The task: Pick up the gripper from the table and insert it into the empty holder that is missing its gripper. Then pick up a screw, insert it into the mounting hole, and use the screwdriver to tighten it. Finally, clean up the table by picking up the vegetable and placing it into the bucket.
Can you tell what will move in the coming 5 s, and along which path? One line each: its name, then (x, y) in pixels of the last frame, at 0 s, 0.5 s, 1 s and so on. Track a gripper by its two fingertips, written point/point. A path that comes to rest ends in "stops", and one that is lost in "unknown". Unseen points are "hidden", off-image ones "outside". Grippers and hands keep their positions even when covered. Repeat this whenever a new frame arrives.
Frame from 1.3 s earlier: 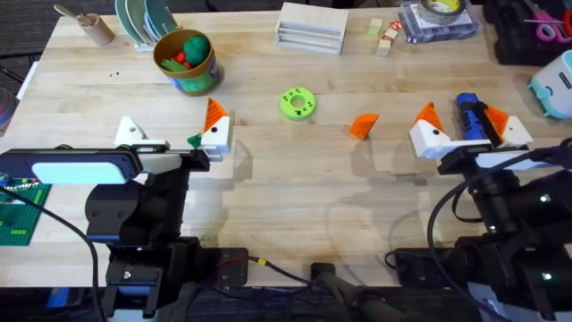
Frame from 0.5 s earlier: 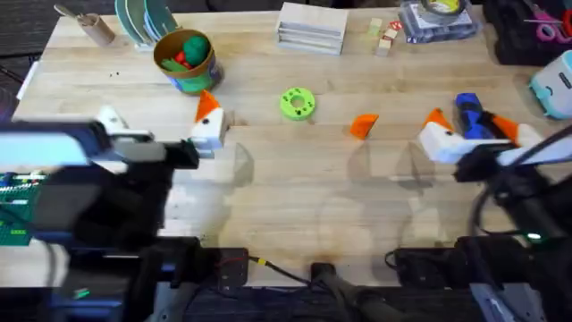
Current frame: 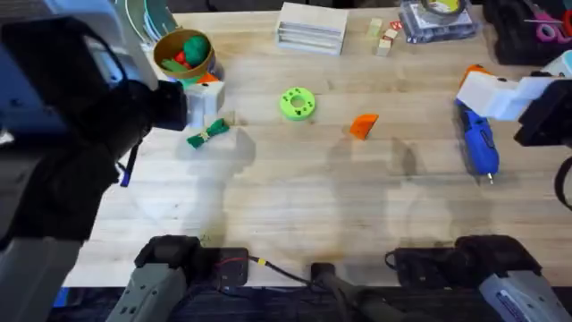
left gripper: (103, 72)/(207, 72) (117, 62)/(209, 76) (132, 52)/(210, 80) (103, 31)/(182, 54) (52, 9)/(204, 52) (104, 43)/(227, 87) (142, 61)/(251, 101) (173, 79)/(271, 113) (181, 92)/(269, 122) (189, 102)/(269, 130) (193, 103)/(273, 134)
right gripper: (476, 65)/(539, 73) (474, 69)/(536, 77) (472, 72)/(533, 80) stops

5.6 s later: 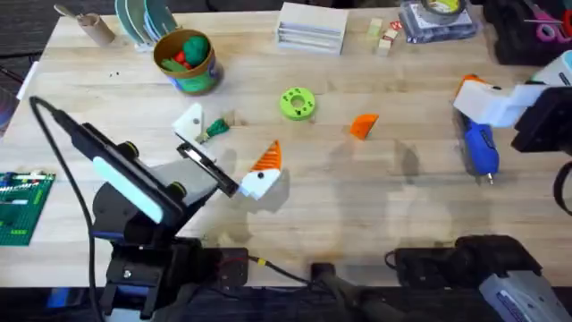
orange gripper finger piece: (363, 126) (363, 126) (363, 126) (363, 126) (363, 126) (363, 126) (363, 125) (365, 114) (313, 87) (273, 113) (255, 130)
left gripper: (199, 104)/(277, 140) (214, 111)/(286, 154) (228, 118)/(295, 168) (240, 124)/(302, 179) stops
right gripper: (470, 75)/(531, 82) (445, 86)/(501, 87) (420, 97)/(471, 93) (394, 108)/(441, 97) (368, 117)/(411, 101) (353, 127)/(388, 108) (356, 129)/(372, 118) (360, 116)/(369, 110) (312, 80)/(316, 87) (275, 103)/(277, 114) (258, 121)/(260, 131)

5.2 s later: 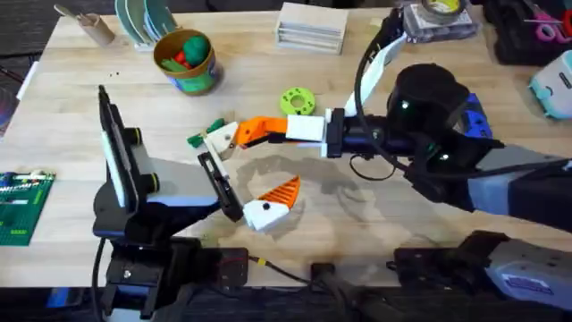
orange gripper finger piece: (252, 131) (256, 140) (253, 139) (251, 139) (247, 138) (242, 134) (235, 133) (229, 131) (240, 136) (246, 140) (248, 140)
left gripper: (238, 123)/(299, 175) (240, 124)/(300, 178) (238, 124)/(299, 176) (237, 123)/(298, 174) (235, 122)/(297, 172) (233, 121)/(297, 169) (230, 120)/(295, 165) (226, 117)/(290, 158) (254, 127)/(296, 170) (271, 134)/(300, 177) (272, 135)/(300, 177)
right gripper: (255, 122)/(257, 132) (260, 129)/(263, 139) (258, 128)/(260, 138) (255, 128)/(258, 137) (252, 126)/(254, 136) (244, 123)/(246, 133) (232, 123)/(235, 133) (222, 121)/(226, 133) (234, 128)/(243, 143) (253, 106)/(267, 125) (276, 63)/(297, 79)

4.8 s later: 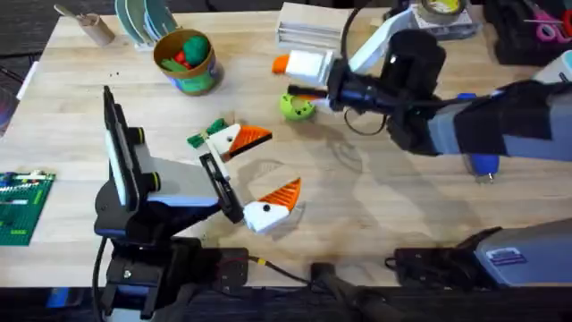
right gripper: (273, 66)/(289, 89) (281, 59)/(308, 64) (283, 74)/(308, 73) (286, 89)/(308, 82) (287, 101)/(306, 90) (286, 106)/(300, 95) (284, 111)/(296, 99) (284, 110)/(294, 100) stops

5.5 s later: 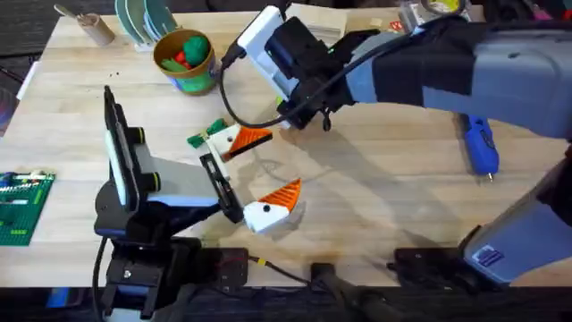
right gripper: (283, 104)/(289, 97) (284, 102)/(288, 97) (285, 101)/(288, 97) (286, 99)/(289, 95) (292, 93)/(294, 89) (283, 83)/(286, 79) (248, 83)/(252, 80) (221, 109)/(225, 105) (225, 126)/(228, 123) (227, 137)/(231, 134) (228, 141)/(231, 137)

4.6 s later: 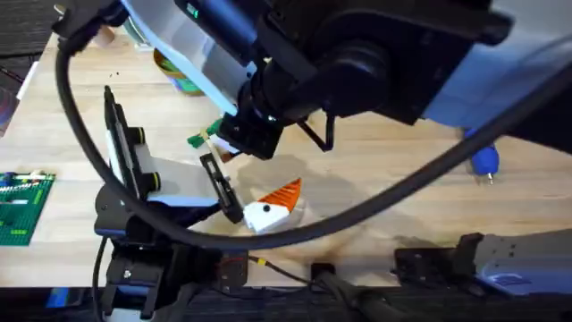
orange gripper finger piece: (248, 140) (248, 142) hidden (252, 146) (262, 160) stops
small black screw: hidden hidden hidden (234, 147) (242, 162) stops
left gripper: (272, 136)/(300, 177) (272, 137)/(300, 177) (272, 136)/(300, 177) (276, 141)/(296, 170) (285, 154)/(287, 156) stops
right gripper: (228, 139)/(231, 135) (228, 142)/(231, 138) (223, 120)/(249, 93) (223, 72)/(264, 38) outside outside (548, 51)/(570, 47) (508, 82)/(559, 92) (473, 106)/(527, 112) (450, 112)/(497, 110) (448, 119)/(490, 114)

